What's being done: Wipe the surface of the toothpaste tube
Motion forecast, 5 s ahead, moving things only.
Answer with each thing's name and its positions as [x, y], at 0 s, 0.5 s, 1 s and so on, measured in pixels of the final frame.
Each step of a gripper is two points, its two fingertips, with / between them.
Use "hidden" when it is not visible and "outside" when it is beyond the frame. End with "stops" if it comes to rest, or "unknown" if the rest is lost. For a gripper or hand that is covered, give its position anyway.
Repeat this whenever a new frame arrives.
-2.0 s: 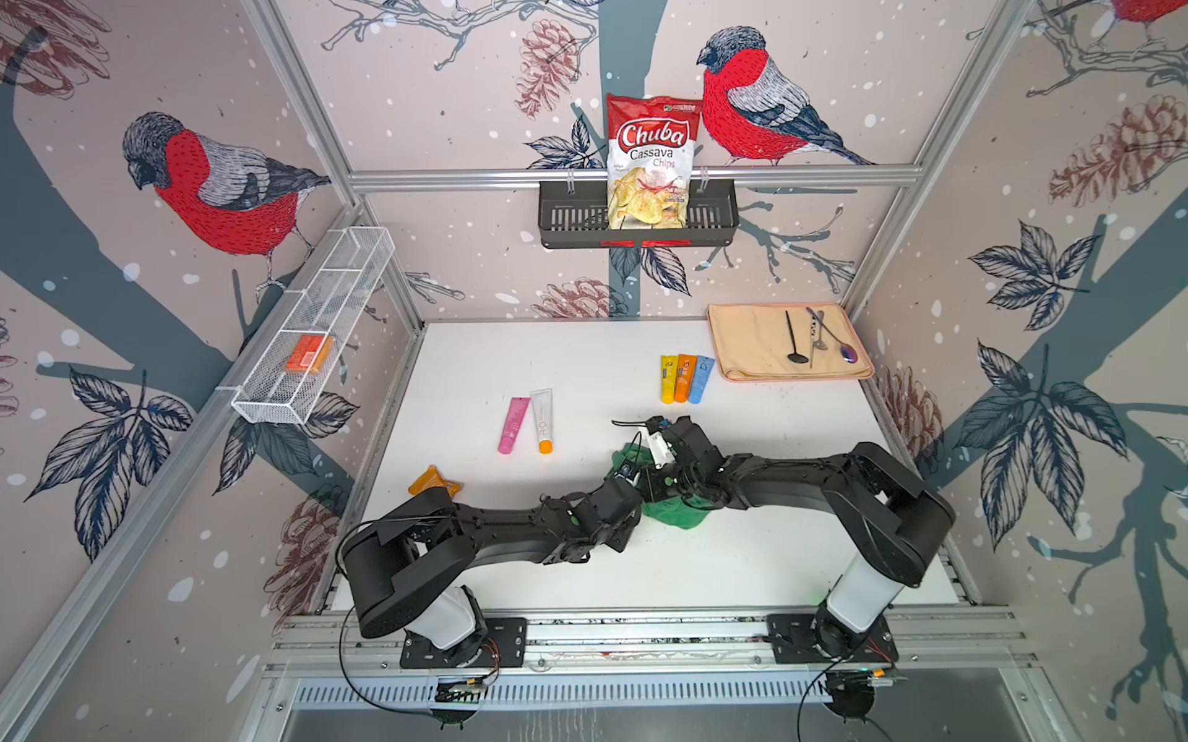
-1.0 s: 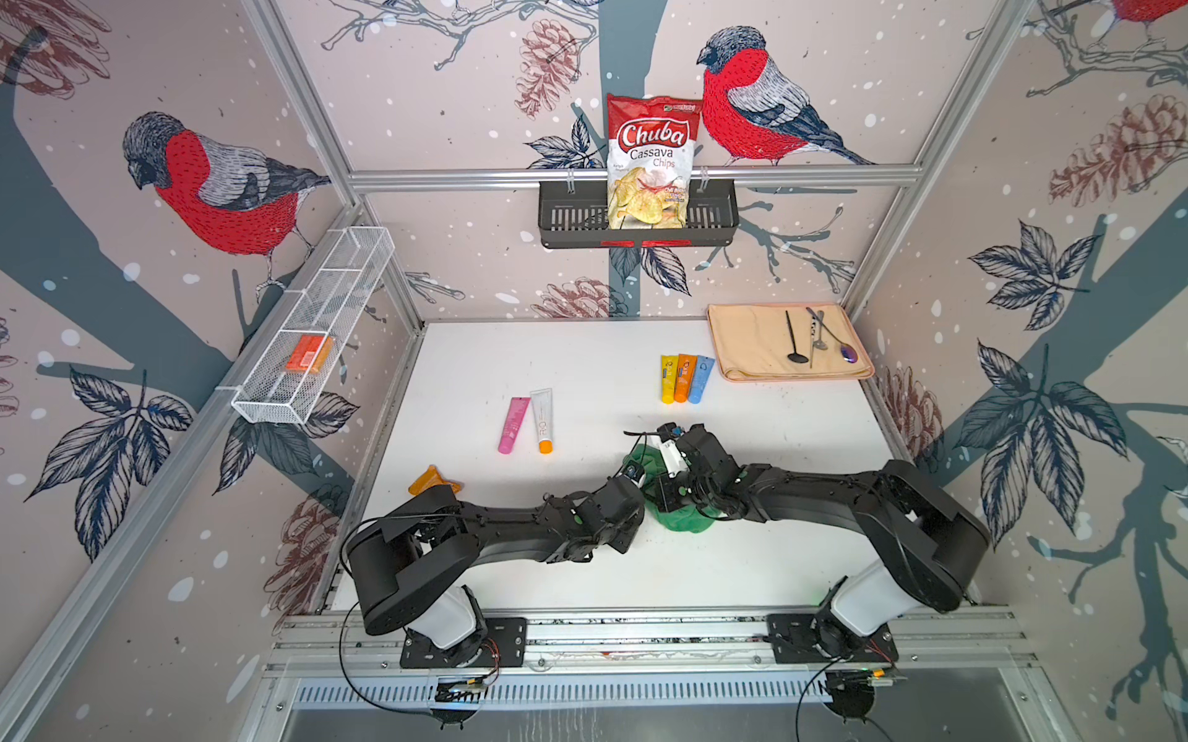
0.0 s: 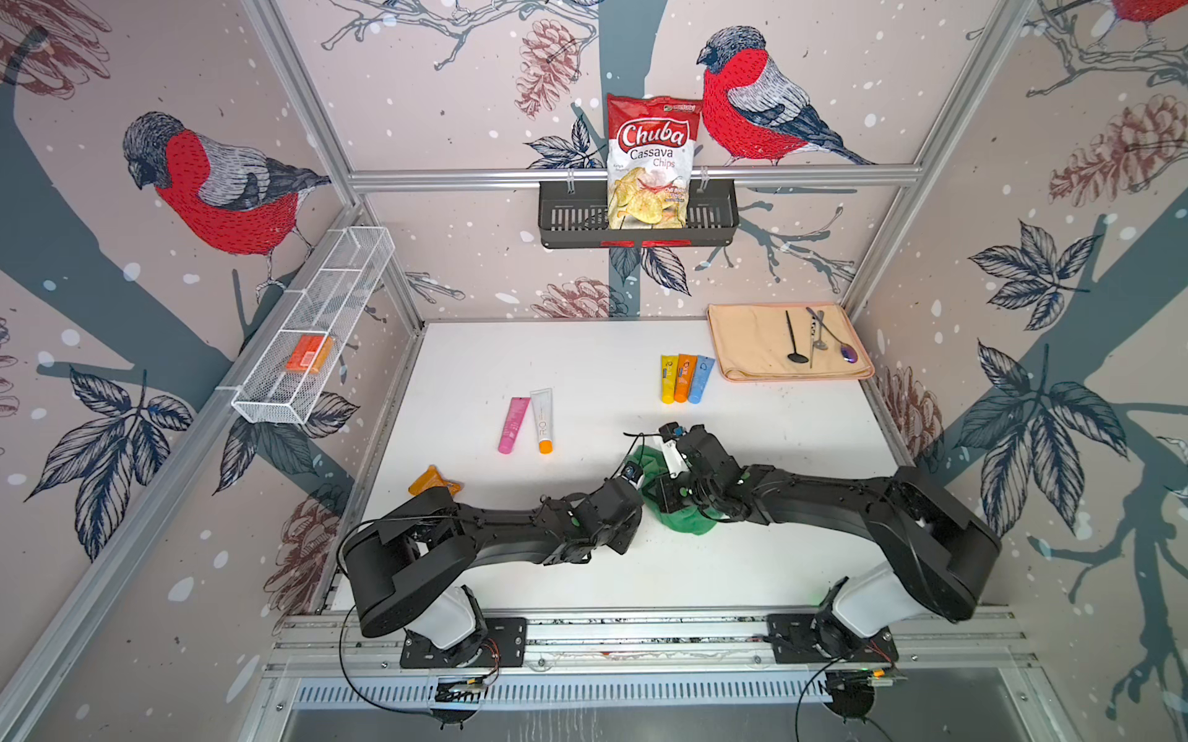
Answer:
robot's right gripper: [643, 492]/[646, 491] [628, 506]/[631, 505] [632, 493]/[635, 492] [631, 489]/[634, 489] [665, 450]/[668, 450] [648, 481]/[651, 480] [642, 483]/[645, 482] [663, 459]/[666, 459] [644, 491]/[647, 490] [642, 485]/[646, 484] [662, 472]/[665, 471]

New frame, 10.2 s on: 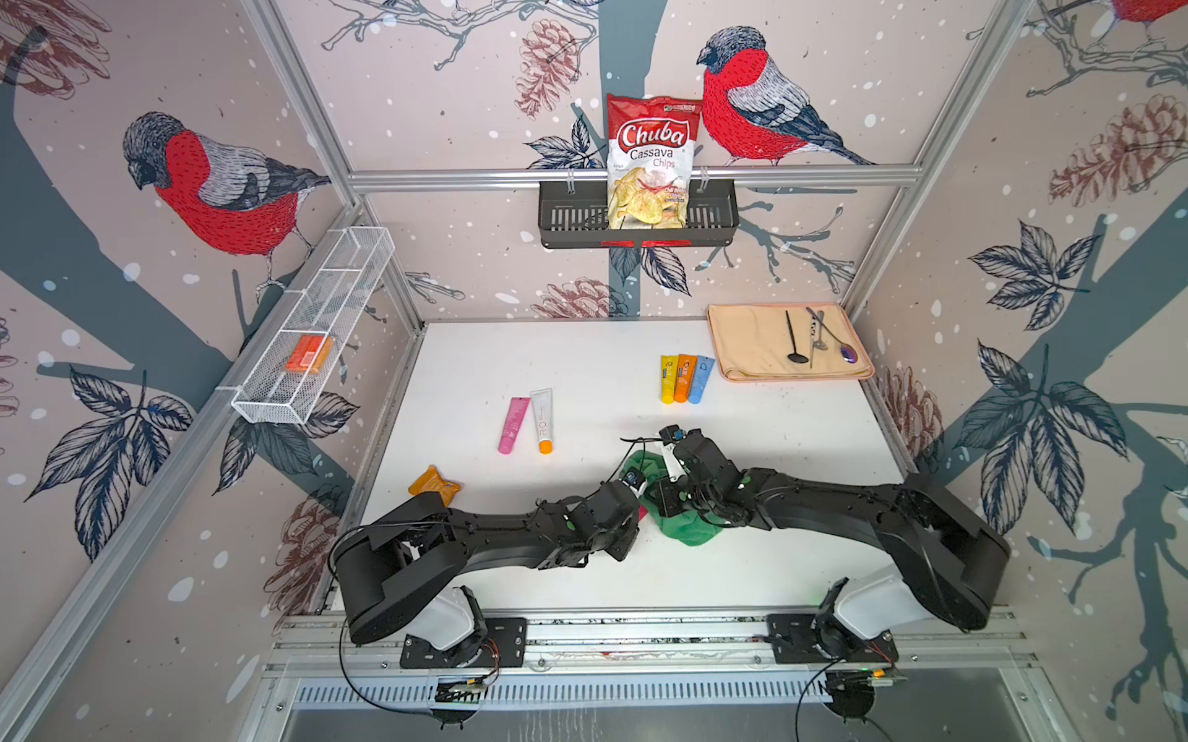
green cloth: [678, 499] [684, 495] [711, 475] stops
crimson toothpaste tube: [640, 503] hidden [651, 490] [658, 493] [660, 493] [662, 492] [622, 486] [600, 464] [613, 475] stops
robot's left gripper: [623, 519]/[633, 527] [623, 519]/[633, 526] [630, 507]/[641, 514] [627, 479]/[661, 493] [637, 501]/[662, 509] [651, 507]/[659, 510] [621, 488]/[627, 490] [592, 482]/[596, 484] [622, 498]/[643, 510] [579, 471]/[614, 478] [580, 486]/[601, 492]
robot's right gripper: [646, 493]/[649, 492] [655, 491]/[658, 491] [704, 444]/[708, 445] [728, 449]/[731, 450] [727, 453]/[730, 453] [724, 452]/[727, 453] [722, 453]/[725, 453] stops

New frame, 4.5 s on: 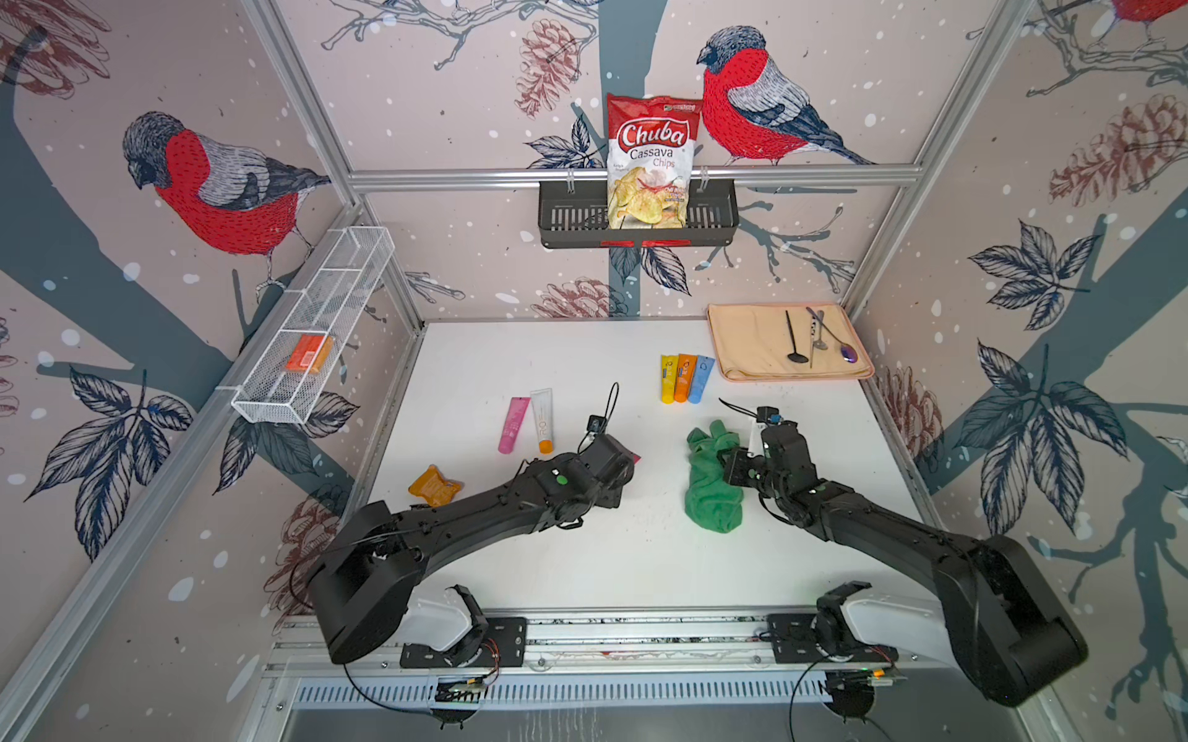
green cloth: [715, 477] [713, 477] [697, 481] [678, 486] [672, 485] [678, 482] [671, 491] [676, 480] [677, 487] [669, 494] [676, 479]
crimson toothpaste tube: [614, 473] [614, 473] hidden hidden hidden [631, 490] hidden [628, 489] [629, 495] hidden [629, 490]
robot's left gripper: [579, 471]/[614, 478] [580, 486]/[601, 492] [599, 494]/[611, 499] [612, 506]/[622, 511] stops
robot's right gripper: [718, 454]/[721, 455] [715, 454]/[718, 454] [689, 449]/[692, 449] [634, 474]/[636, 473] [629, 481]/[632, 480] [656, 464]/[660, 463] [628, 488]/[630, 487] [660, 457]/[663, 457] [636, 484]/[639, 483] [625, 487]/[628, 486] [652, 462]/[655, 462]

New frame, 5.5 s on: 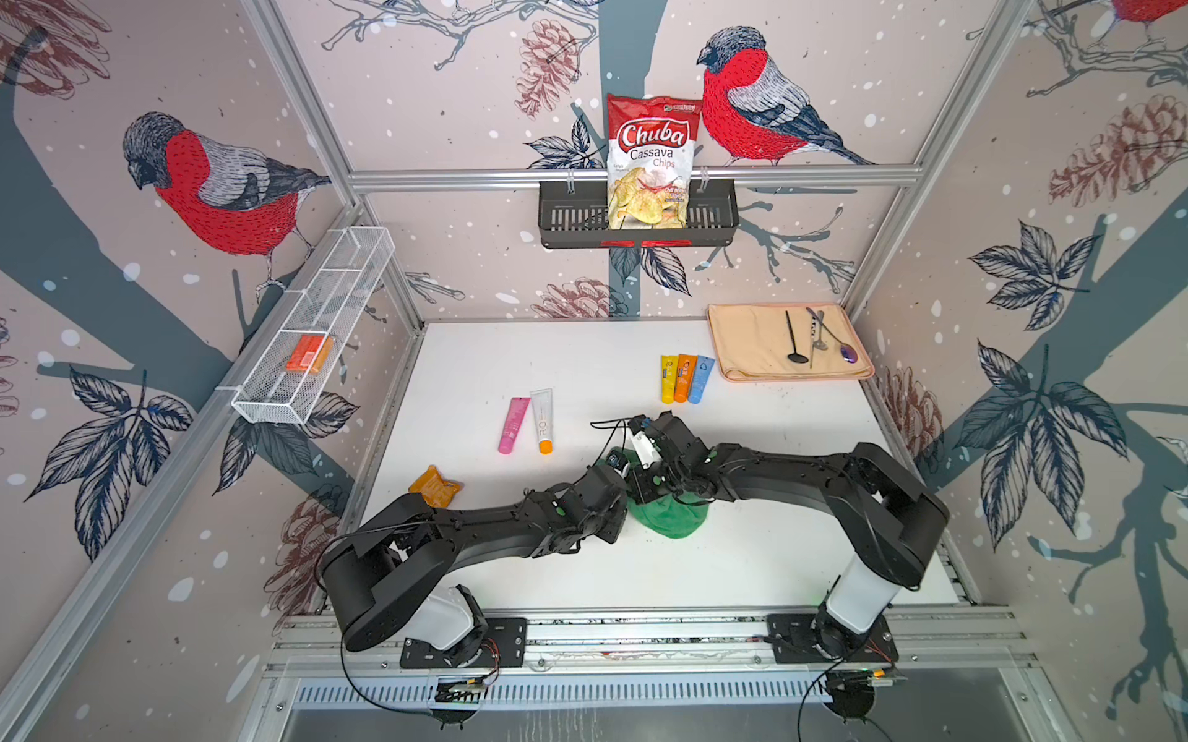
green cloth: [663, 495] [683, 480] [704, 484] stops
crimson toothpaste tube: hidden [627, 488] [598, 440] hidden hidden hidden [568, 421] stops
robot's left gripper: [610, 505]/[620, 511] [607, 503]/[617, 508] [586, 459]/[597, 461] [576, 422]/[587, 421] [562, 430]/[573, 428] [560, 437]/[572, 434] [587, 405]/[621, 401] [641, 380]/[669, 381] [659, 375]/[679, 378] [655, 389]/[670, 392] [640, 405]/[650, 407]
robot's right gripper: [619, 489]/[621, 488] [667, 464]/[671, 464] [702, 459]/[706, 458] [690, 458]/[694, 457] [687, 458]/[690, 457] [685, 457]/[688, 457] [696, 459]/[700, 458] [719, 455]/[723, 455] [711, 454]/[714, 454] stops

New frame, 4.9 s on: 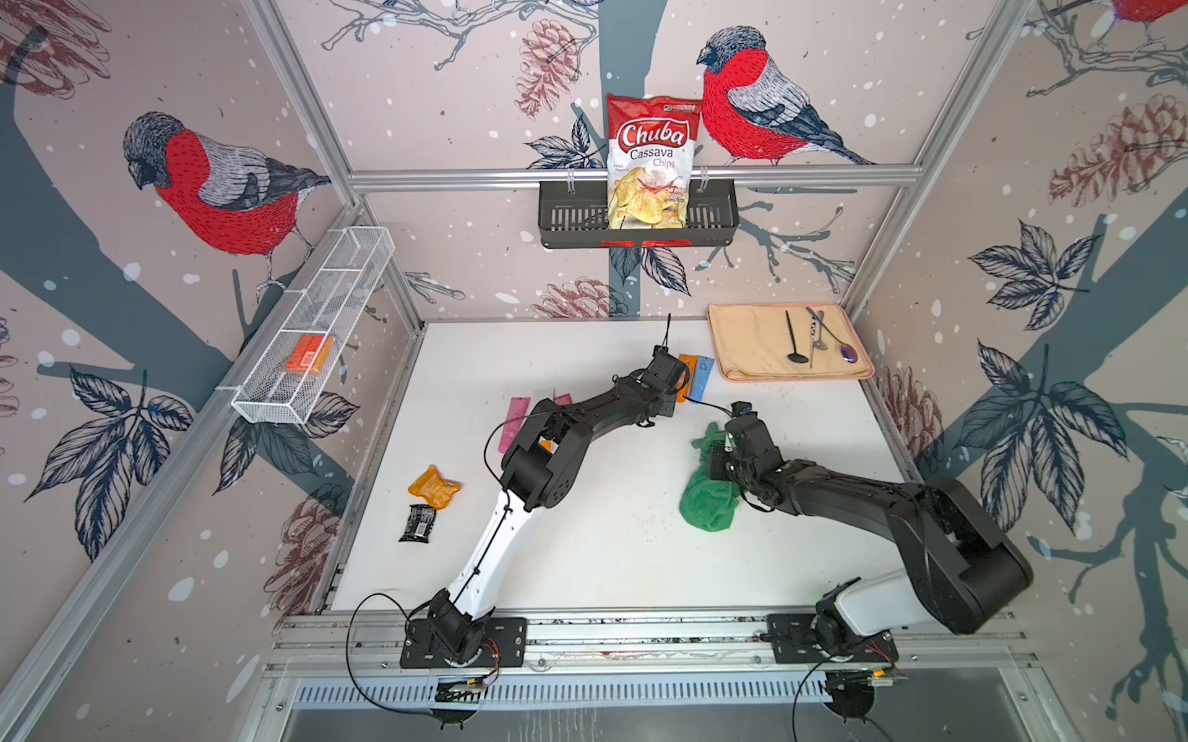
green cloth: [711, 482] [707, 483] [696, 486] [688, 489] [679, 483] [683, 480] [679, 484] [683, 484] [687, 495] stops
robot's left gripper: [649, 395]/[660, 397] [627, 458]/[638, 462] [627, 517]/[638, 525] [626, 519]/[637, 526] [617, 514]/[628, 521] [625, 519]/[635, 527] stops
robot's right gripper: [708, 454]/[712, 454] [716, 451]/[720, 452] [682, 451]/[685, 451] [659, 491]/[662, 490] [642, 482]/[645, 481] [648, 480]/[651, 480] [643, 483]/[646, 483] [662, 462]/[665, 462] [658, 490]/[661, 489] [650, 486]/[653, 485] [664, 469]/[667, 469]

